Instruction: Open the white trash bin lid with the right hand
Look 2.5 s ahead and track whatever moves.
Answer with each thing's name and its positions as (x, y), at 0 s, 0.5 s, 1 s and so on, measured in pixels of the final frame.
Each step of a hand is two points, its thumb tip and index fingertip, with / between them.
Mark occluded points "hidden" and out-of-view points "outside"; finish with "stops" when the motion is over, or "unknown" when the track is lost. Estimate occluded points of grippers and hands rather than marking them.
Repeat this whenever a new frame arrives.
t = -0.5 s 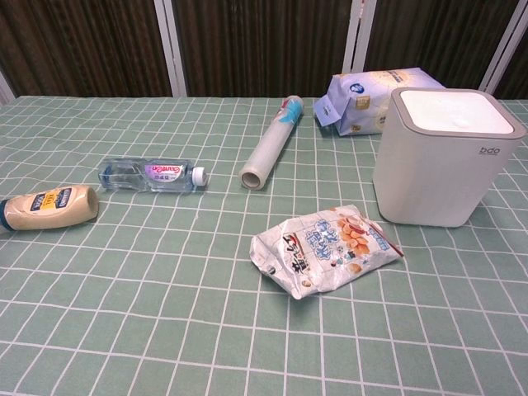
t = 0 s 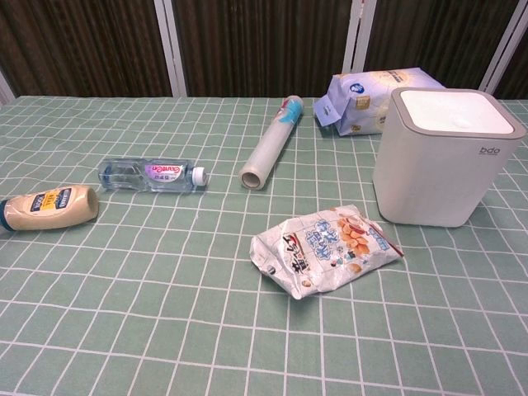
white trash bin lid: (455, 111) (455, 111) (455, 111) (455, 111) (457, 96) (459, 73)
black robot hand: outside outside (526, 158)/(488, 98) (514, 177)/(469, 116) (518, 161)/(480, 97) (521, 130)/(494, 64)

